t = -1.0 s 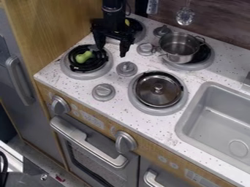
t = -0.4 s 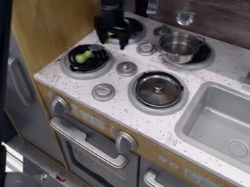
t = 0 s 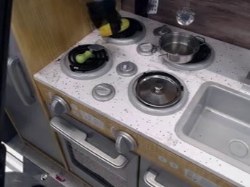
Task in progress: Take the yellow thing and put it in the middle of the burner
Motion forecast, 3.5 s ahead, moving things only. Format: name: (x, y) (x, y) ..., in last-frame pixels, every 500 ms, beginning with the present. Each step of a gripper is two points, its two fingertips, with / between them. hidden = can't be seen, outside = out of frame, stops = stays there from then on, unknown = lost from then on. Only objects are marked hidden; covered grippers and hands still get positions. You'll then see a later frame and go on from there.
yellow toy corn cob: (115, 27) (115, 27) (115, 27) (115, 28) (119, 29) (126, 34) (118, 50) (120, 53)
black robot gripper: (99, 29)/(116, 35) (97, 21)/(109, 28) (100, 23)/(112, 32) (101, 35)/(112, 42) (105, 40)/(115, 45) (110, 44)/(119, 49) (103, 59)/(113, 63) (100, 61)/(118, 67)

